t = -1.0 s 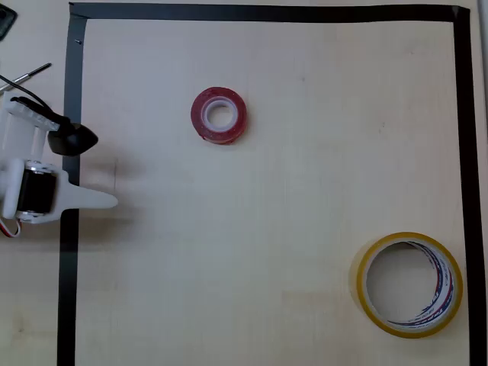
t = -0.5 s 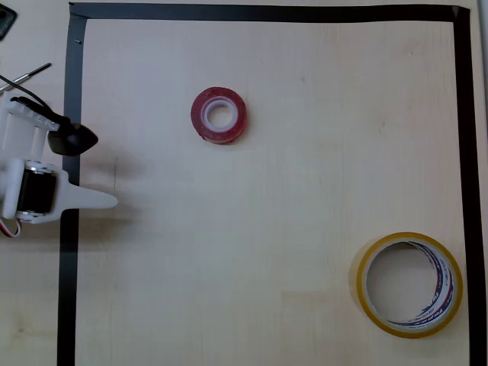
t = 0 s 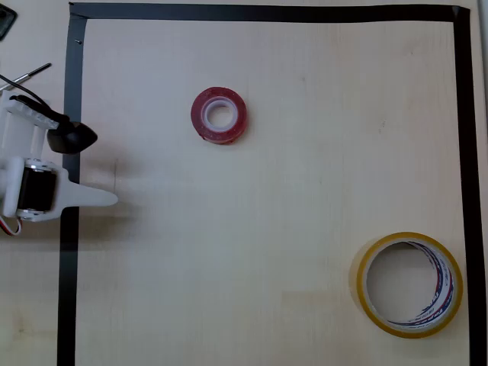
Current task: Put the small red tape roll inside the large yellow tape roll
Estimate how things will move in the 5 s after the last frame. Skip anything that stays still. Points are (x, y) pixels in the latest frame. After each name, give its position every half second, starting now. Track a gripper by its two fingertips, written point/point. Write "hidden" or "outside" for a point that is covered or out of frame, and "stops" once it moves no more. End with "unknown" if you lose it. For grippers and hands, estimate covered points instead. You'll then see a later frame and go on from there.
small red tape roll: (219, 115) (219, 115) (219, 115) (219, 115) (219, 115) (219, 115) (218, 114) (217, 114) (262, 165) (304, 176) (345, 217)
gripper: (117, 197)/(117, 197) (100, 180)/(100, 180) (132, 167)/(132, 167) (168, 130)/(188, 120) (185, 133)/(208, 122) (188, 131)/(214, 119) (193, 127)/(206, 120) (195, 129)/(204, 125) (247, 174)/(256, 171) (295, 185)/(302, 181) (335, 221)/(343, 220)

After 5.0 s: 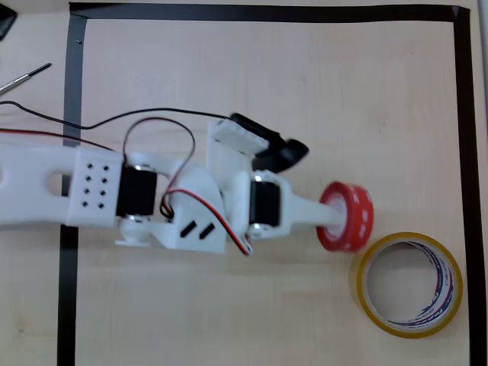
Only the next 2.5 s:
small red tape roll: (345, 217) (369, 259) (385, 277) (396, 288) stops
gripper: (335, 221)/(343, 220) (360, 259)/(368, 259) (380, 264)/(390, 264) (373, 276)/(393, 278) (235, 215)/(248, 214) (148, 204)/(148, 204)

